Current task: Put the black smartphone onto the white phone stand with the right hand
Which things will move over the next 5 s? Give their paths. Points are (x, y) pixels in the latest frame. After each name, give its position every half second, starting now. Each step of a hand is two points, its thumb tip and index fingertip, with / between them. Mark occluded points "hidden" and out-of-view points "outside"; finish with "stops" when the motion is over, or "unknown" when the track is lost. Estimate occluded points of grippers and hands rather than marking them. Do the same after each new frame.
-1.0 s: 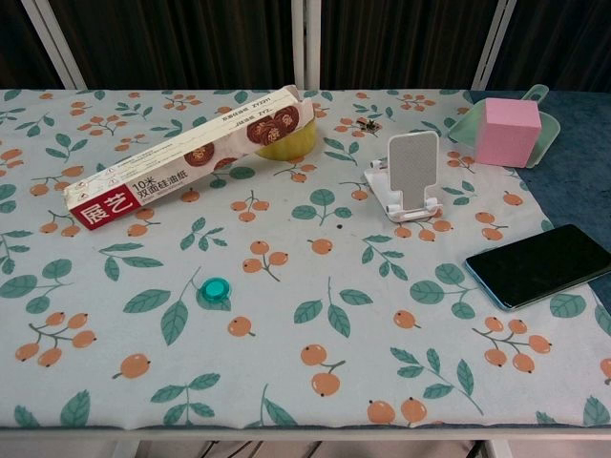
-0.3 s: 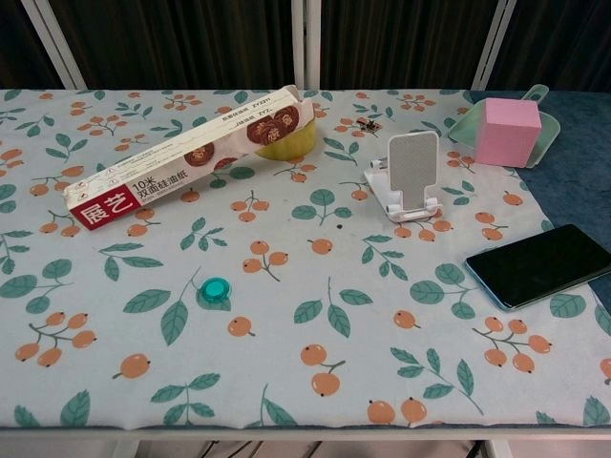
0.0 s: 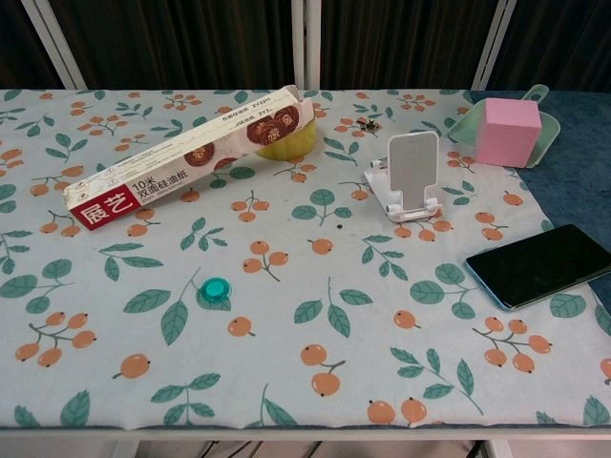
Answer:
black smartphone: (540, 265) (540, 265) (540, 265) (540, 265) (540, 265) (539, 263) (538, 252) (538, 222) (525, 54) (467, 85) (449, 109)
right robot hand: outside (609, 274)/(534, 195) (595, 283)/(517, 204) (581, 289)/(509, 211) (579, 289)/(516, 203) (576, 285)/(516, 199) (577, 274)/(524, 212) (574, 247)/(531, 179) (576, 73)/(523, 8) (518, 53)/(433, 9) (486, 64)/(393, 16)

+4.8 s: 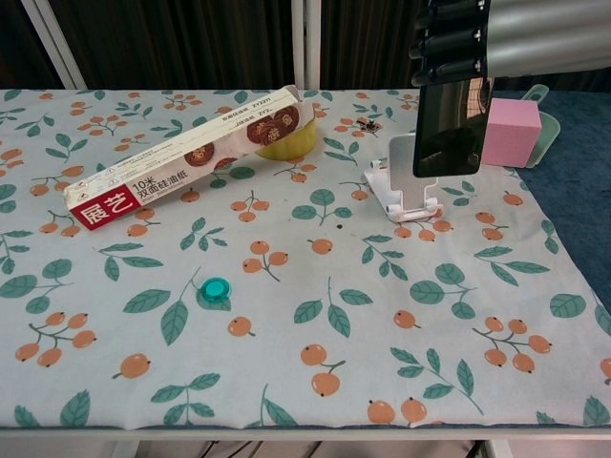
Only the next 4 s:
black smartphone: (453, 100) (445, 121) (434, 125) (426, 130) (424, 135) stops
right robot hand: (493, 57)/(406, 2) (475, 74)/(374, 38) (464, 80)/(364, 46) (456, 86)/(356, 55) (455, 92)/(354, 65) (450, 93)/(349, 68) (454, 96)/(351, 73) (466, 97)/(358, 63) (484, 68)/(374, 5)

